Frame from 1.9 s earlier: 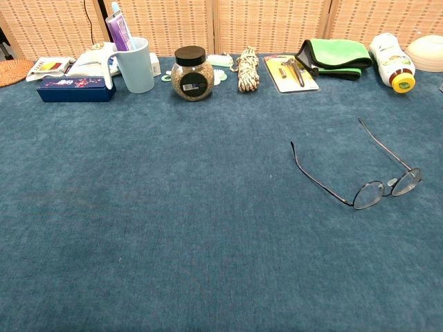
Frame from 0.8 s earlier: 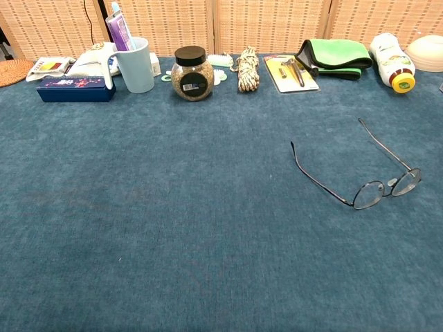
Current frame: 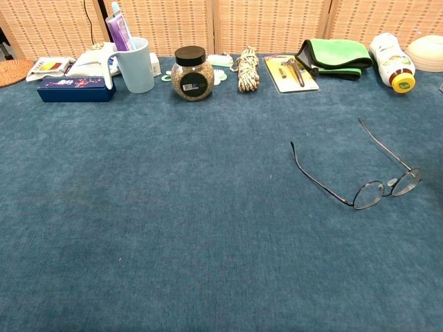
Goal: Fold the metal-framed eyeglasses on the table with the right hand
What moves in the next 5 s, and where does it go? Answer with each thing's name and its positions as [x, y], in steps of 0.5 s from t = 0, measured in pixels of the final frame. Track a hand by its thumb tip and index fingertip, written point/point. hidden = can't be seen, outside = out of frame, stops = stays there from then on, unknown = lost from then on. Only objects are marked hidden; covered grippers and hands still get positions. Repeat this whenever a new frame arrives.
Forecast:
metal-framed eyeglasses: [367, 174] [367, 174] [365, 173] [354, 166] [346, 163] [344, 163] [344, 163] [344, 163] [340, 165] [341, 162] [345, 153]
five-fingered robot hand: outside [428, 195]/[395, 114] [405, 190]/[377, 118] [395, 176]/[367, 111] [392, 171]/[363, 121] [390, 176]/[363, 132] [385, 176]/[359, 136] [383, 178]/[360, 139] [377, 178]/[356, 144] [372, 175]/[362, 149] [372, 172]/[371, 149]

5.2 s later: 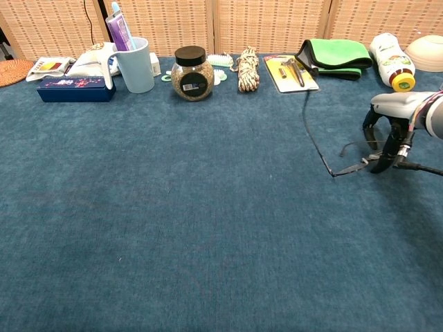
metal-framed eyeglasses: [346, 149] [368, 165] stops
five-fingered robot hand: [372, 172]/[375, 149] [376, 164]/[367, 134] [380, 147]/[363, 102] [375, 126]/[359, 73] [357, 113]/[336, 58] [347, 123]/[296, 60] [340, 144]/[269, 73] [338, 168]/[265, 93] [345, 171]/[279, 104] [353, 162]/[294, 107] [350, 148]/[304, 106]

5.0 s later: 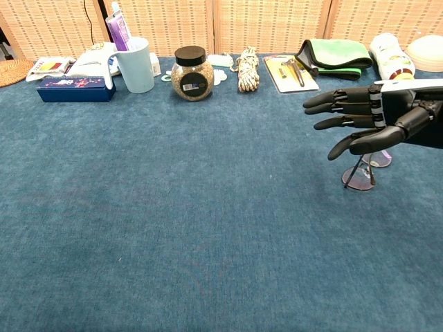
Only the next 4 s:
metal-framed eyeglasses: [368, 165] [368, 165] [368, 166] [368, 167] [370, 169] [375, 172] stops
five-fingered robot hand: [350, 149]/[303, 105] [352, 145]/[318, 111] [355, 148]/[322, 111] [357, 152]/[324, 112] [359, 156]/[329, 117] [364, 153]/[333, 114] [384, 143]/[351, 90] [427, 144]/[400, 62] outside

